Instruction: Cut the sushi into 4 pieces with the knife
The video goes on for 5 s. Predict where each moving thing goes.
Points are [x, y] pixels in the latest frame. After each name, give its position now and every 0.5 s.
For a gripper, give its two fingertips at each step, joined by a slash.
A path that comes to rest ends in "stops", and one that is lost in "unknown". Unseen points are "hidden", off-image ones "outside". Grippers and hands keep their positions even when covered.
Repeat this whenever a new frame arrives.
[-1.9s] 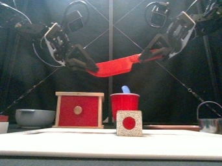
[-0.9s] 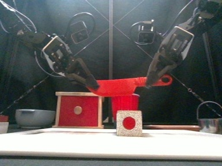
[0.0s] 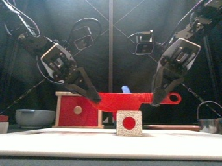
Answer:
red plastic knife: [131, 101] [131, 100] [132, 102] [132, 103] [134, 108] [135, 115] [135, 121] [132, 105] [135, 91] [138, 100] [140, 103]
toy sushi roll: [128, 123] [128, 123] [128, 123] [129, 124] [133, 123] [134, 124] [135, 124] [135, 124] [135, 124] [136, 124] [138, 124]
robot's left gripper: [94, 92]/[93, 91] [94, 91]/[94, 90] [94, 95]/[94, 94] [94, 96]/[93, 95] [94, 97]/[93, 96] [94, 110]/[93, 109] [93, 115]/[92, 115] [97, 97]/[96, 96] [95, 82]/[93, 81] [96, 89]/[95, 87] [95, 99]/[93, 98]
robot's right gripper: [158, 94]/[157, 94] [157, 92]/[157, 93] [158, 95]/[157, 96] [158, 95]/[157, 96] [160, 99]/[159, 99] [164, 113]/[163, 113] [160, 115]/[159, 115] [154, 94]/[153, 94] [162, 81]/[161, 82] [167, 95]/[166, 96] [168, 100]/[167, 101]

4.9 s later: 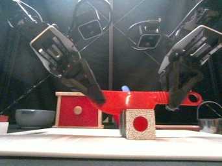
red plastic knife: [140, 102] [140, 109] [139, 116] [139, 118] [139, 100] [140, 92] [142, 99] [143, 107] [144, 112] [144, 116] [143, 119]
robot's left gripper: [96, 92]/[94, 91] [92, 118]/[90, 117] [92, 120]/[90, 119] [96, 118]/[95, 118] [100, 88]/[99, 87] [99, 85]/[97, 83] [97, 86]/[96, 84] [95, 100]/[93, 99] [93, 112]/[91, 111] [92, 119]/[90, 118] [96, 118]/[94, 117]
robot's right gripper: [168, 96]/[167, 97] [170, 115]/[168, 116] [168, 116]/[167, 117] [161, 114]/[160, 115] [159, 88]/[158, 89] [172, 84]/[171, 85] [176, 90]/[175, 91] [178, 100]/[177, 101] [179, 111]/[178, 112] [180, 116]/[178, 117] [174, 117]/[173, 117]

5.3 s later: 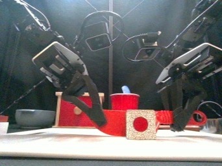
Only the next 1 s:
red plastic knife: [143, 121] [140, 120] [132, 103]
robot's left gripper: [98, 113]/[97, 113] [100, 108]/[97, 106] [99, 87]/[95, 78]
robot's right gripper: [171, 116]/[170, 116] [168, 113]/[167, 113] [167, 101]/[166, 102]

